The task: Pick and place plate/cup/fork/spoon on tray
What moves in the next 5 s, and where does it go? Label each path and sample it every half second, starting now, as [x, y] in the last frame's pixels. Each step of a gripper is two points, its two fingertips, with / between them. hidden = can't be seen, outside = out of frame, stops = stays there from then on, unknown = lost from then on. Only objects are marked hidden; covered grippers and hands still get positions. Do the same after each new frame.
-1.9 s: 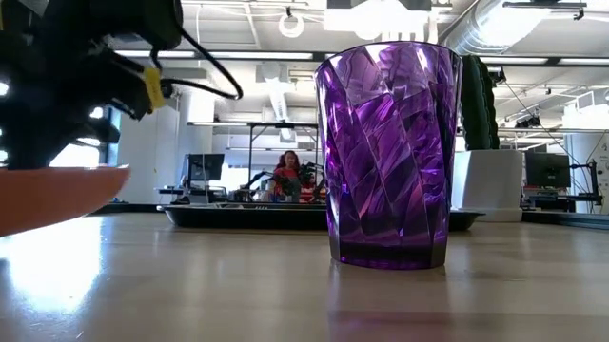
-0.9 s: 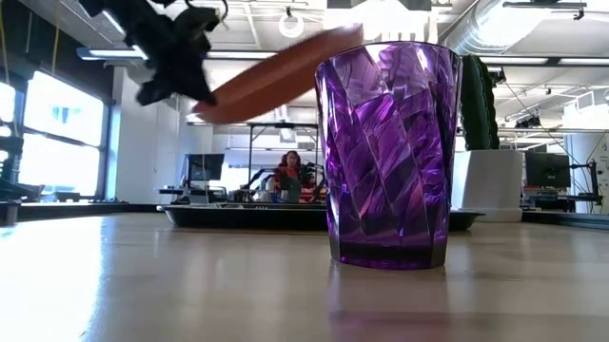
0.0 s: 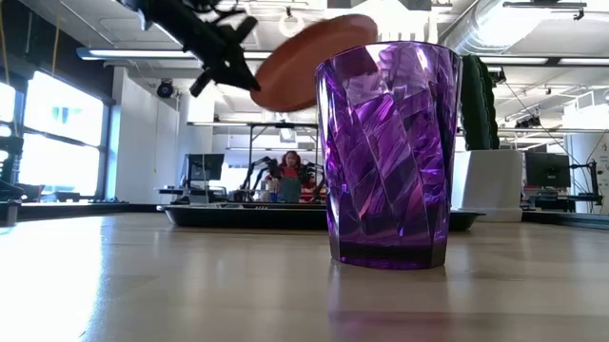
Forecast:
orange plate: [315, 64] [318, 126] [322, 165] [324, 178] [324, 184] [321, 190] [323, 195] [329, 201] stops
robot's left gripper: [259, 91]/[259, 91] [263, 139]/[263, 139] [262, 172]/[262, 172] [259, 182]/[259, 182] [256, 185]/[256, 185] [249, 188]/[249, 188] [251, 201]/[251, 201] [257, 199]/[260, 198] [257, 199]/[260, 198] [255, 199]/[257, 198] [256, 188]/[259, 187]
robot's right gripper: outside outside [373, 6]/[376, 8] [374, 8]/[377, 9] stops

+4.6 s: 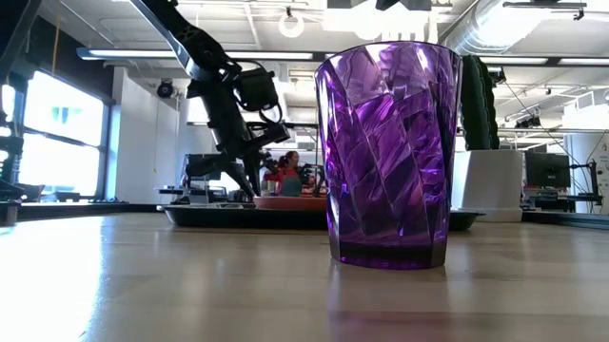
purple translucent cup: [388, 152] [388, 152] [388, 152] [388, 152] [388, 152] [388, 152] [388, 152] [388, 152] [388, 152] [383, 145] [371, 129]
robot's left gripper: [255, 199]/[257, 198] [256, 182]/[259, 181] [259, 140]/[261, 139] [257, 101]/[258, 100] [254, 101]/[255, 100] [257, 97]/[258, 95] [252, 101]/[253, 99] [247, 105]/[248, 103] [245, 107]/[246, 105] [241, 109]/[242, 108] [239, 110]/[241, 108]
robot's right gripper: [377, 10]/[380, 12] [377, 10]/[380, 12] [378, 11]/[382, 14] outside outside outside/[360, 11] [371, 12]/[361, 30] [372, 56]/[358, 70] [362, 95]/[348, 106] [369, 132]/[362, 136] [366, 125]/[366, 125]

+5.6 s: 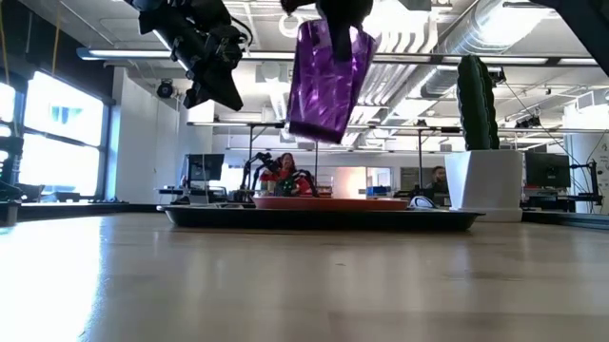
purple translucent cup: [327, 80] [346, 75] [368, 86] [378, 115] [378, 144] [388, 171] [392, 184] stops
robot's left gripper: [239, 110]/[241, 108] [239, 110]/[240, 108] [240, 110]/[241, 108] [241, 109]/[242, 107] [239, 112]/[241, 110] [239, 113]/[240, 112] [238, 114]/[239, 113] [238, 114]/[239, 113] [238, 114]/[239, 113] [238, 114]/[239, 113] [253, 114]/[254, 112]
robot's right gripper: [337, 74]/[337, 74] [357, 60]/[357, 60] [378, 74]/[378, 74] [390, 102]/[390, 102] [387, 134]/[387, 134] [401, 163]/[401, 163] [397, 172]/[397, 172] [397, 172]/[399, 173] [397, 172]/[399, 173] [395, 166]/[398, 166] [380, 129]/[382, 130]

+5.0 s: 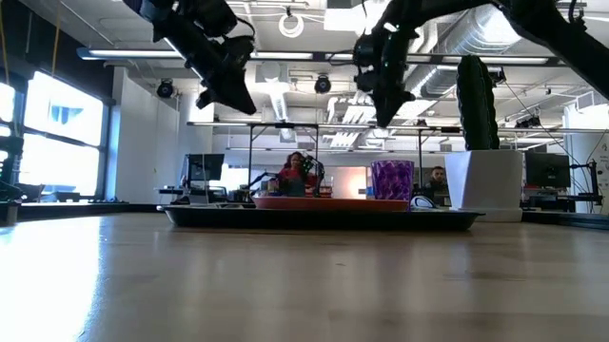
robot's left gripper: [253, 114]/[254, 112] [263, 116]/[264, 116] [263, 148]/[264, 147] [261, 179]/[263, 179] [265, 195]/[266, 195] [267, 200]/[269, 200] [265, 208]/[267, 208] [260, 209]/[261, 209] stops
robot's right gripper: [380, 129]/[382, 130] [384, 100]/[387, 101] [387, 80]/[390, 82] stops

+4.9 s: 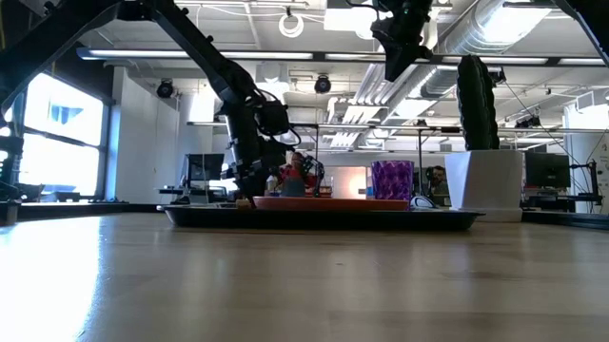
robot's left gripper: [258, 209]/[259, 209] [259, 203]/[260, 203] [267, 197]/[268, 197] [258, 194]/[259, 194] [250, 168]/[251, 168] [245, 173]/[246, 172] [199, 181]/[200, 181] [234, 162]/[236, 160] [246, 195]/[248, 193] [243, 211]/[245, 210] [242, 212]/[244, 211]

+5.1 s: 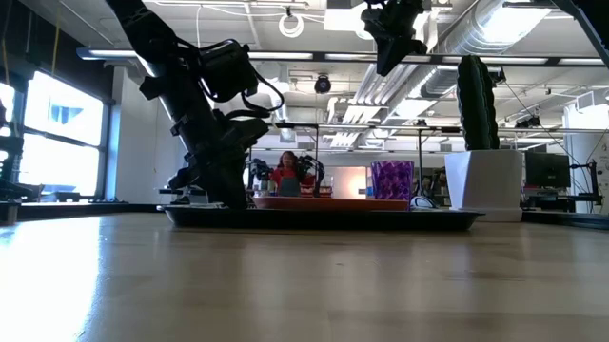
robot's left gripper: [242, 212]/[244, 211] [234, 215]/[236, 215] [252, 200]/[254, 198] [248, 202]/[250, 201] [249, 202]/[251, 201] [248, 217]/[250, 216] [245, 217]/[247, 217] [238, 220]/[240, 219] [233, 221]/[235, 220] [242, 213]/[244, 213] [245, 209]/[247, 209]

